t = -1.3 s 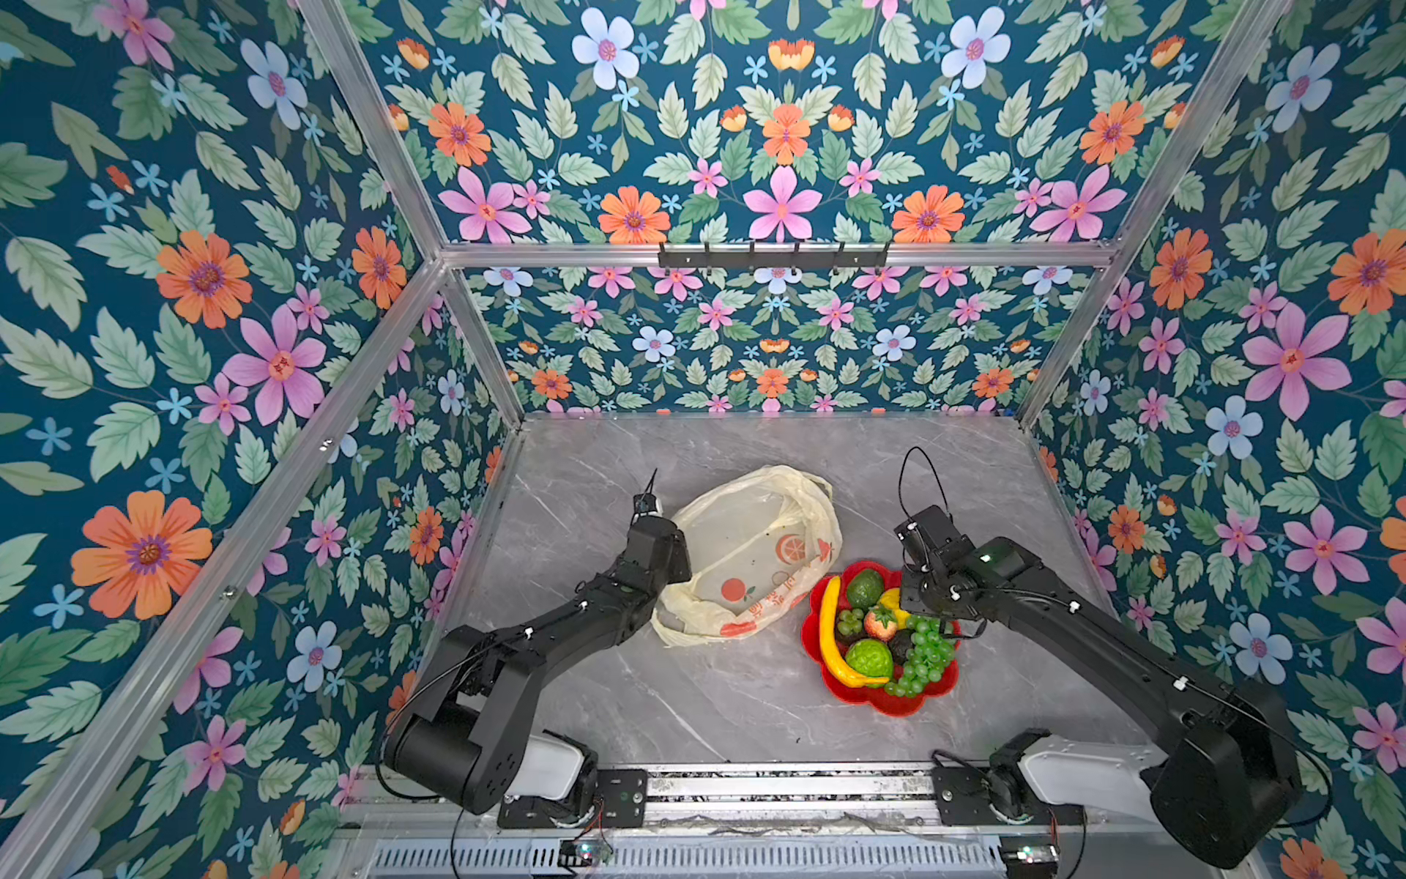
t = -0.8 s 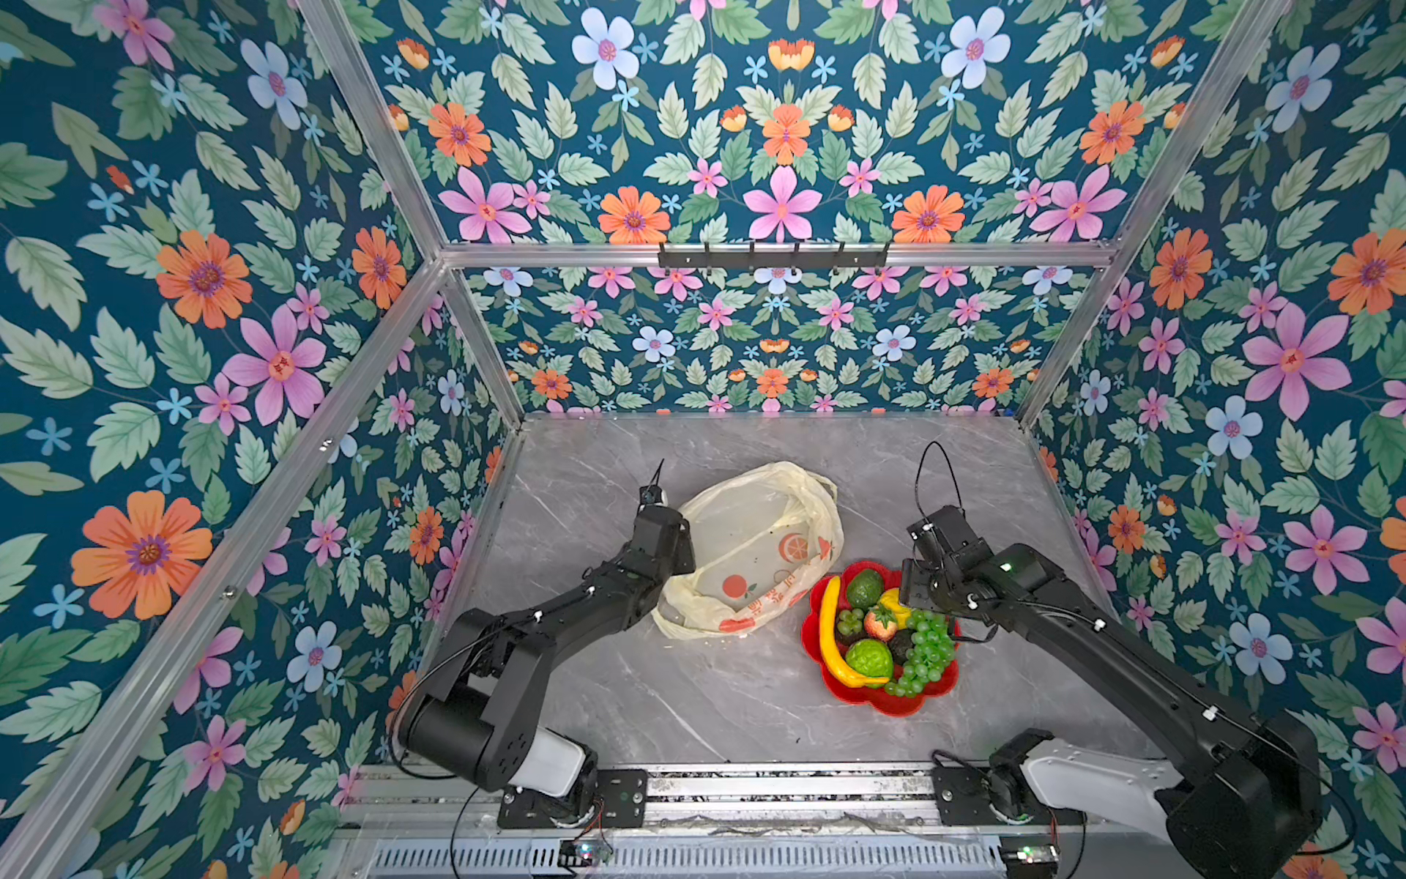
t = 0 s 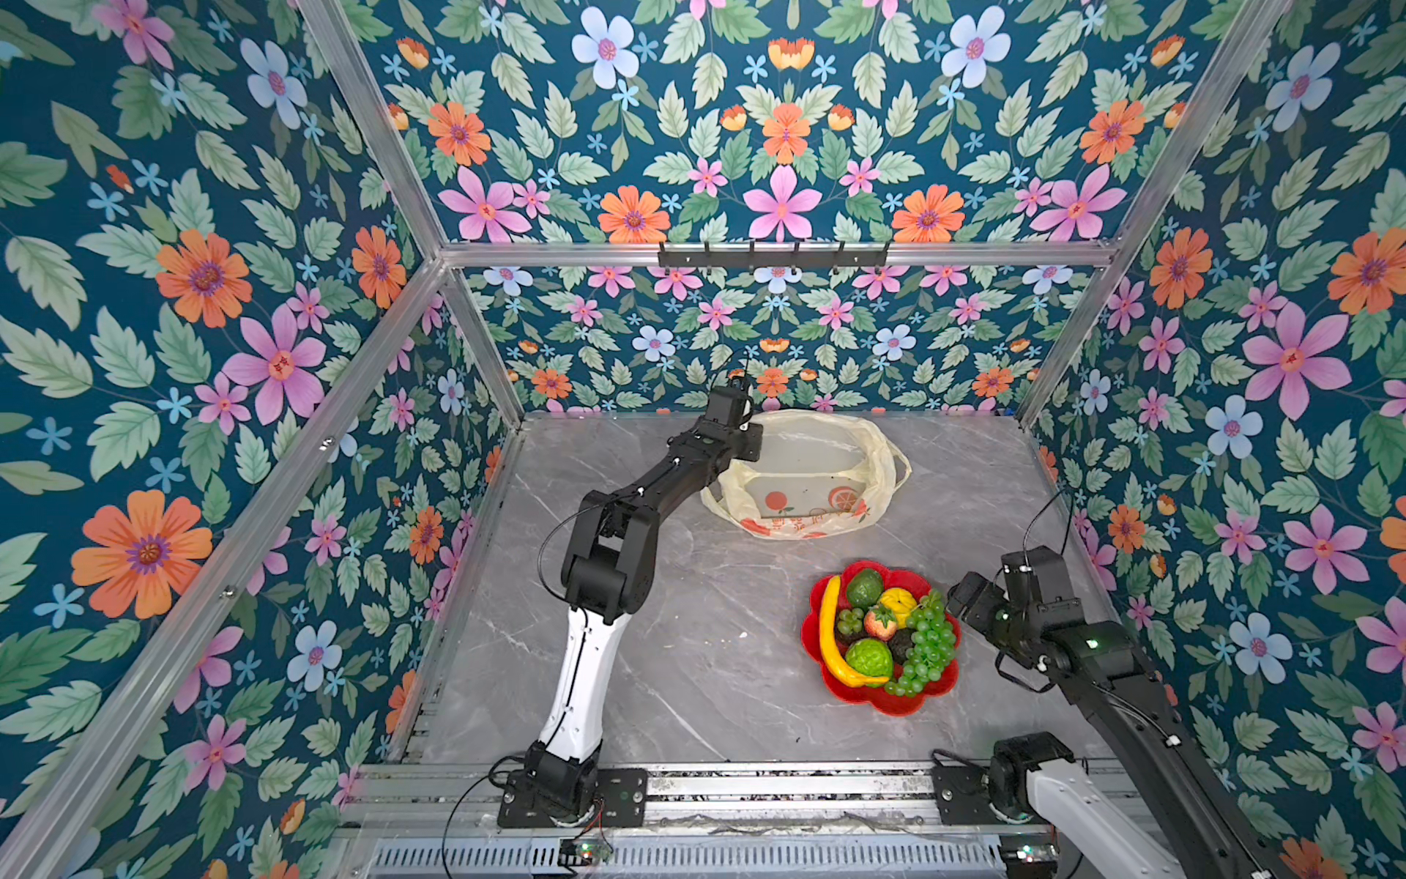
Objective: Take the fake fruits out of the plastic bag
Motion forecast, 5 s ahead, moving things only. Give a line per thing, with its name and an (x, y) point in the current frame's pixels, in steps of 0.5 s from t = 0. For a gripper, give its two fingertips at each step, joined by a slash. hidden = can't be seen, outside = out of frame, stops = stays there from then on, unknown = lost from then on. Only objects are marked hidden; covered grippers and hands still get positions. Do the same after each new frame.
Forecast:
red bowl of fake fruits: (881, 637) (881, 637) (881, 637) (881, 637) (876, 634) (855, 623) (826, 607) (797, 589) (787, 585) stops
left gripper: (747, 455)/(756, 457) (756, 442)/(767, 444) (726, 482)/(743, 490) (699, 520)/(721, 533) (688, 539)/(713, 552) (677, 556)/(707, 569) (667, 565)/(700, 577) (656, 571)/(693, 582) (652, 571)/(689, 582) (649, 567)/(687, 576) (617, 547)/(661, 546)
right gripper: (947, 609)/(956, 589) (949, 613)/(958, 593) (943, 626)/(951, 606) (938, 640)/(945, 620) (933, 640)/(940, 622) (911, 623)/(917, 609) (881, 601)/(888, 588) (852, 579)/(859, 566) (839, 571)/(845, 557) (839, 569)/(845, 551) (869, 561)/(874, 535)

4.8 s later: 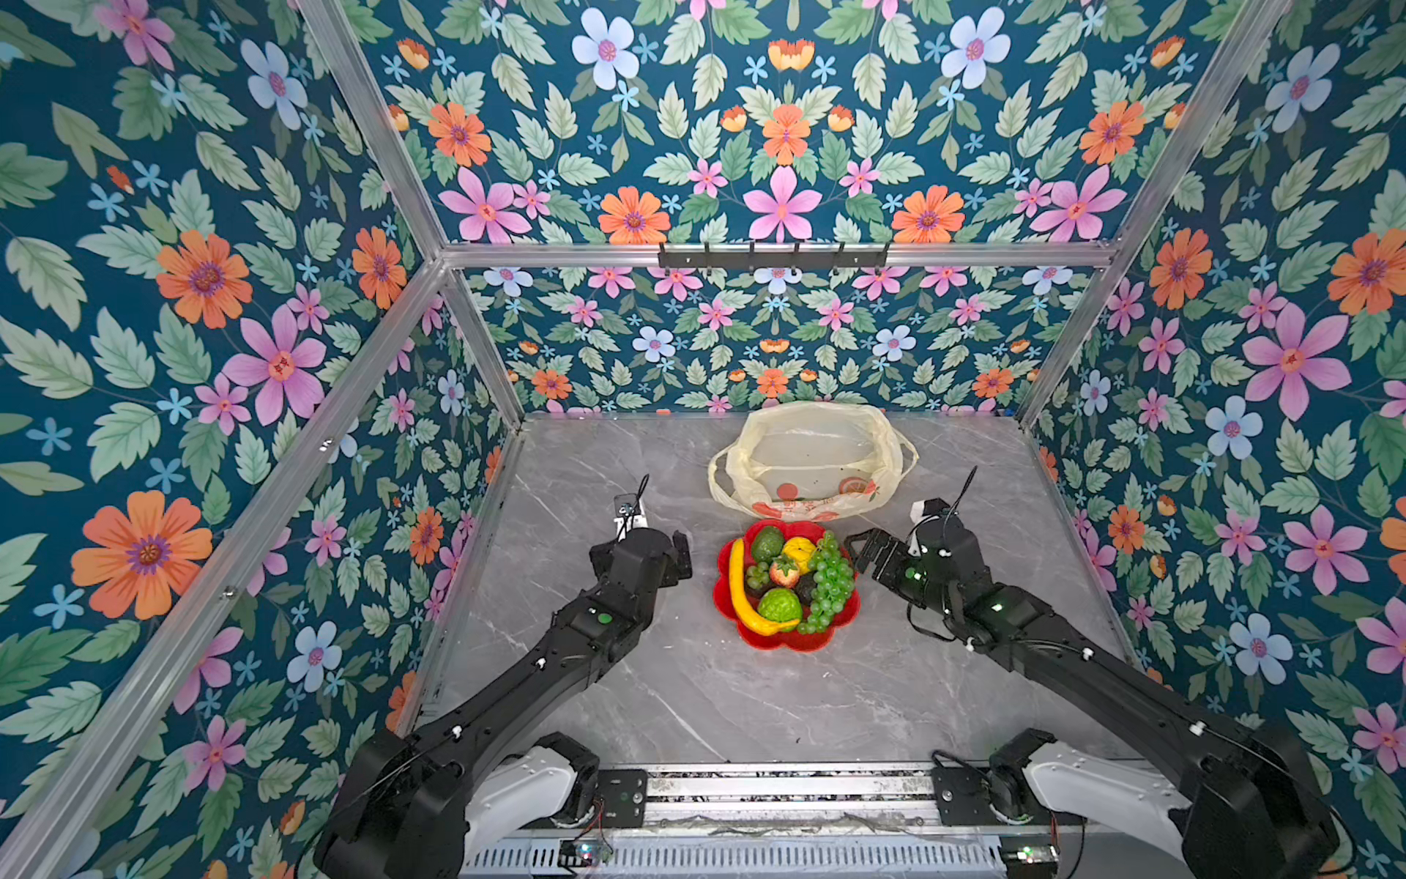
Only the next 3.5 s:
left gripper: (644, 554)/(685, 556) (565, 534)/(611, 525) (532, 560)/(593, 534) (535, 537)/(597, 523) (545, 532)/(605, 523) stops
right gripper: (848, 556)/(852, 536) (912, 571)/(916, 532) (936, 596)/(945, 558) (932, 590)/(943, 554) (931, 577)/(939, 541) stops

